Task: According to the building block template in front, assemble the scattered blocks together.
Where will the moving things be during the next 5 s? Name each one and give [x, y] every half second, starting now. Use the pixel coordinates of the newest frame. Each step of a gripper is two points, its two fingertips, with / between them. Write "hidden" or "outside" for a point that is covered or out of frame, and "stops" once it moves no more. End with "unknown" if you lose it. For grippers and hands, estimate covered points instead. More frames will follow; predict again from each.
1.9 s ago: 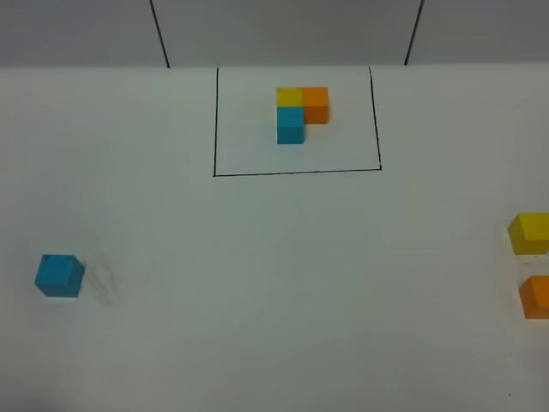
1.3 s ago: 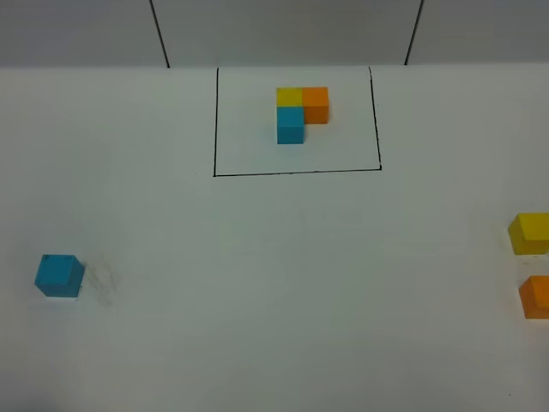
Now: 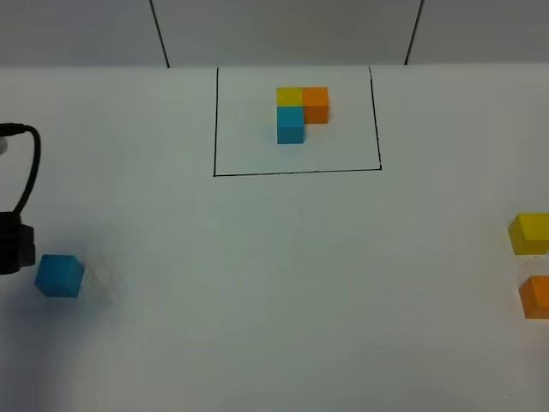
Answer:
blue cube: [60, 276] [60, 276] [96, 270] [161, 259] [225, 249] [266, 262] [275, 283] stops
left gripper: [10, 270]/[28, 260] [42, 271]/[61, 264] [93, 270]/[109, 259] [159, 269]/[170, 248] [224, 268]/[231, 236] [268, 285]/[270, 248] [280, 303]/[278, 268] [282, 303]/[281, 260] [287, 263]/[285, 206] outside outside

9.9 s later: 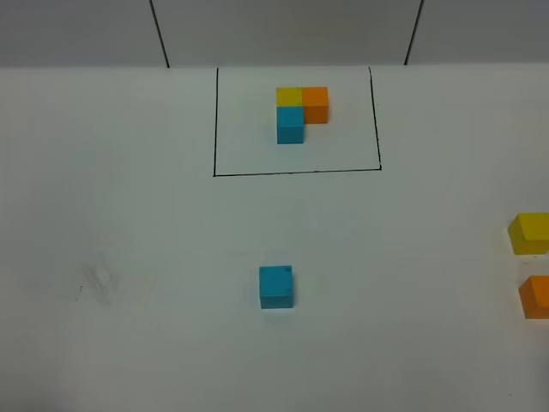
yellow cube: [530, 233] [530, 233] [530, 233] [530, 233] [530, 233] [535, 232] [508, 186] [391, 178] [304, 210] [284, 228] [279, 237]
right gripper: outside outside [542, 206]/[547, 201] [523, 222]/[547, 217] [503, 230]/[547, 227] [513, 236]/[547, 233] [488, 194]/[524, 192] [371, 186]/[411, 184] [285, 217]/[324, 215] [265, 235]/[303, 232] [261, 244]/[298, 242]

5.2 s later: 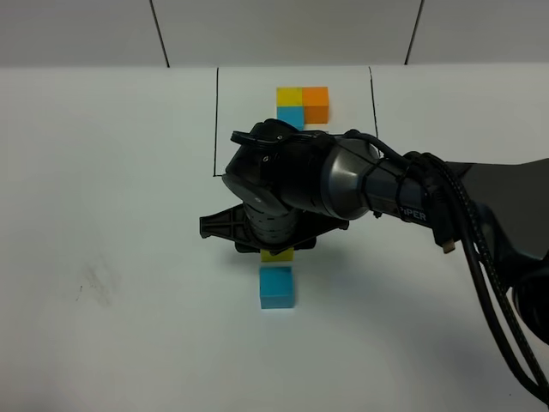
yellow cube: [277, 240] [276, 251] [274, 253] stops
right gripper: [259, 247]/[296, 245] [258, 259]/[294, 257] [255, 262]/[293, 259] [246, 245]/[297, 237] [273, 185]/[346, 168] [371, 121]/[439, 102] outside outside [537, 274]/[547, 271] [518, 291]/[547, 289] [517, 302]/[547, 299]

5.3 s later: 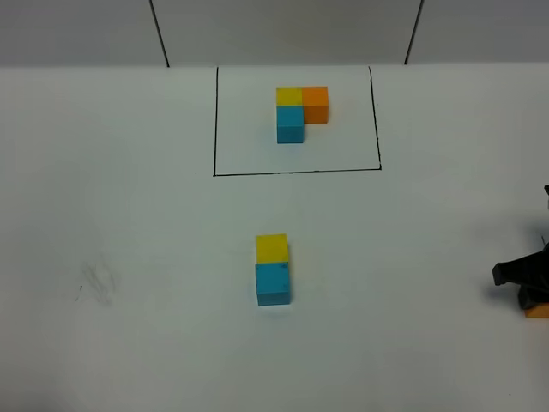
orange cube: [542, 296] [474, 235] [375, 224] [346, 233] [317, 242] [308, 248] [306, 251] stops
right gripper: [524, 306]/[547, 302] [465, 251]/[484, 223] [375, 245]/[378, 210] [347, 252]/[348, 219] [319, 260]/[319, 227] [310, 265]/[309, 232] [308, 269]/[307, 236] [306, 273]/[305, 238] [315, 242]/[324, 199] outside outside

